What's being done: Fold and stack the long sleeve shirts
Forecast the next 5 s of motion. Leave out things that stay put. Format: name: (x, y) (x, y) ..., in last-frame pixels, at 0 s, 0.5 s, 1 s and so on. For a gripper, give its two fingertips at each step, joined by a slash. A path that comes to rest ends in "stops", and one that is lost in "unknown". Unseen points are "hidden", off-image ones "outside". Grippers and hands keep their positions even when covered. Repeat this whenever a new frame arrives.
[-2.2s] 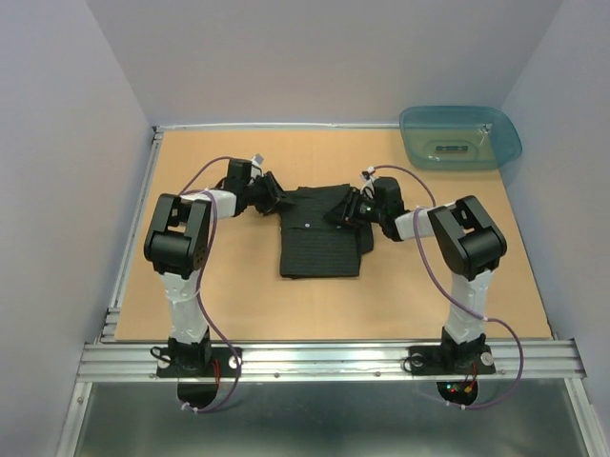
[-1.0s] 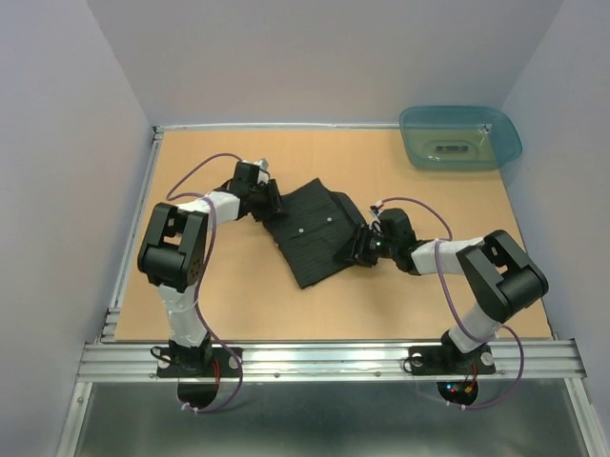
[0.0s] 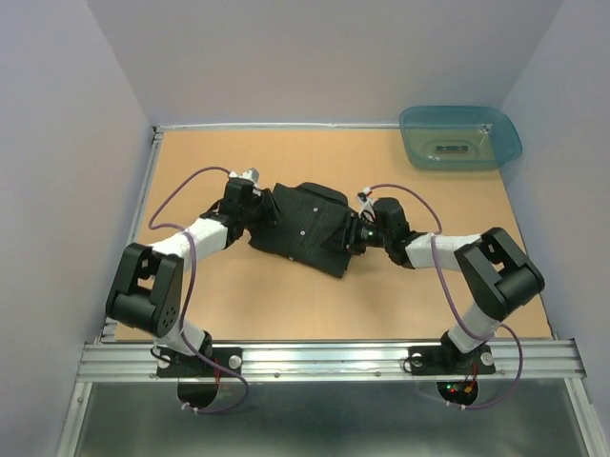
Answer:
dark pinstriped folded shirt: (308, 228) (313, 224) (315, 223) (315, 223) (315, 223) (316, 223) (320, 224) (325, 225) stops
robot's left gripper: (272, 225)/(286, 220) (264, 236)/(273, 230) (248, 228)/(273, 221) (269, 225)/(297, 223) (255, 238)/(280, 229) (266, 233)/(285, 224) (281, 234)/(286, 231) (285, 242)/(285, 242) (286, 246)/(286, 246) (287, 248)/(287, 248) (276, 242)/(291, 233)
robot's right gripper: (321, 245)/(327, 248) (335, 246)/(341, 249) (353, 220)/(368, 225) (365, 232)/(383, 238) (366, 229)/(387, 233) (361, 234)/(383, 235) (330, 255)/(353, 247) (298, 271)/(317, 248) (296, 289)/(305, 262) (294, 271)/(295, 268) (296, 265)/(296, 265)

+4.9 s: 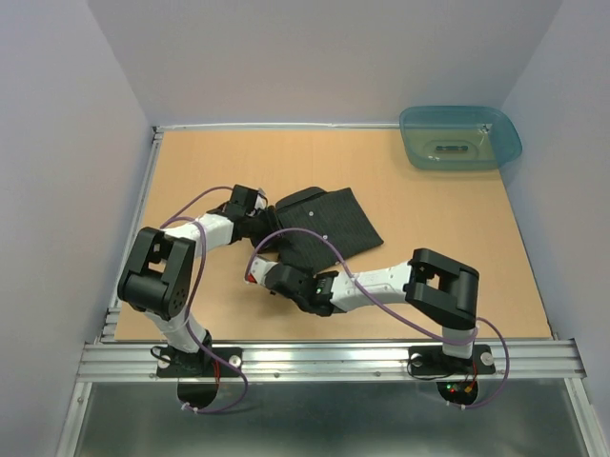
dark pinstriped folded shirt: (326, 227) (326, 227) (325, 227) (324, 228) (324, 229) (323, 229) (311, 225) (250, 202) (193, 181) (237, 189) (279, 213)
robot's left gripper: (280, 248)/(292, 241) (261, 229)/(278, 215) (260, 255)/(275, 236) (271, 244)/(283, 225) (280, 252)/(291, 232) (285, 246)/(292, 231) (286, 237)/(286, 237) (233, 192)/(233, 192) (159, 151)/(159, 151) (272, 202)/(272, 202) (314, 216)/(324, 222)
robot's right gripper: (294, 268)/(294, 268) (298, 255)/(298, 255) (296, 254)/(296, 254) (294, 256)/(294, 256) (294, 257)/(294, 257) (292, 259)/(292, 259) (286, 260)/(296, 249) (294, 241)/(320, 221) (308, 244)/(334, 225) (317, 245)/(345, 227) (328, 242)/(357, 226)

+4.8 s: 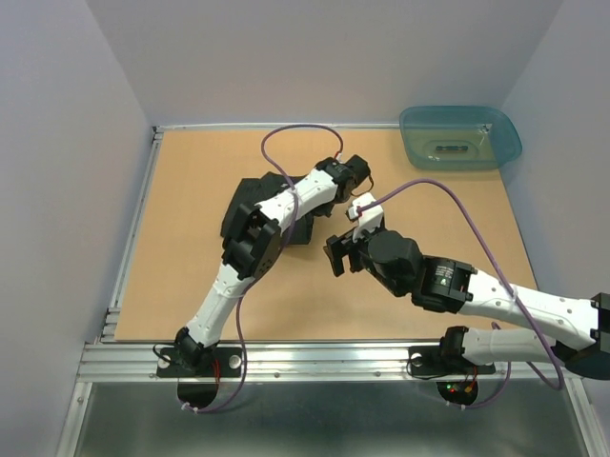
dark pinstriped folded shirt: (272, 208) (293, 221) stops
robot's left gripper: (306, 212)/(306, 212) (337, 206)/(358, 214) (307, 189)/(329, 190) (320, 192)/(341, 197) (326, 200)/(343, 206) (327, 205)/(342, 211) (334, 214)/(334, 214) (343, 220)/(343, 220) (331, 209)/(349, 218) (271, 183)/(288, 182) (257, 210)/(268, 204)
robot's right gripper: (325, 243)/(353, 227) (345, 229)/(376, 218) (340, 222)/(368, 217) (360, 197)/(376, 209) (345, 207)/(354, 219) (344, 209)/(349, 217) (346, 216)/(346, 216) (347, 216)/(347, 216) (349, 206)/(355, 213) (338, 184)/(347, 190) (328, 215)/(334, 221)

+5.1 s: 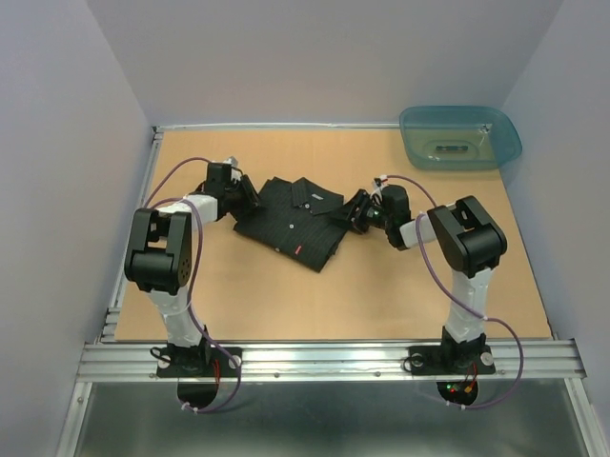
dark pinstriped folded shirt: (293, 222) (294, 223) (294, 224) (295, 225) (295, 225) (298, 221) (261, 189) (234, 172) (215, 164) (203, 158) (203, 158)
robot's left gripper: (256, 211)/(266, 206) (255, 199)/(265, 194) (256, 218)/(264, 211) (251, 223)/(270, 209) (269, 263)/(284, 247) (281, 247)/(282, 247) (255, 208)/(255, 208) (203, 181)/(203, 181) (200, 182)/(200, 178) (199, 203)/(204, 181) (114, 169)/(147, 153)
robot's right gripper: (330, 215)/(336, 221) (310, 217)/(315, 221) (309, 252)/(314, 255) (322, 220)/(339, 220) (348, 220)/(370, 216) (353, 223)/(377, 219) (359, 225)/(386, 218) (361, 217)/(390, 209) (361, 212)/(390, 204) (378, 207)/(411, 204) (443, 194)/(481, 200)

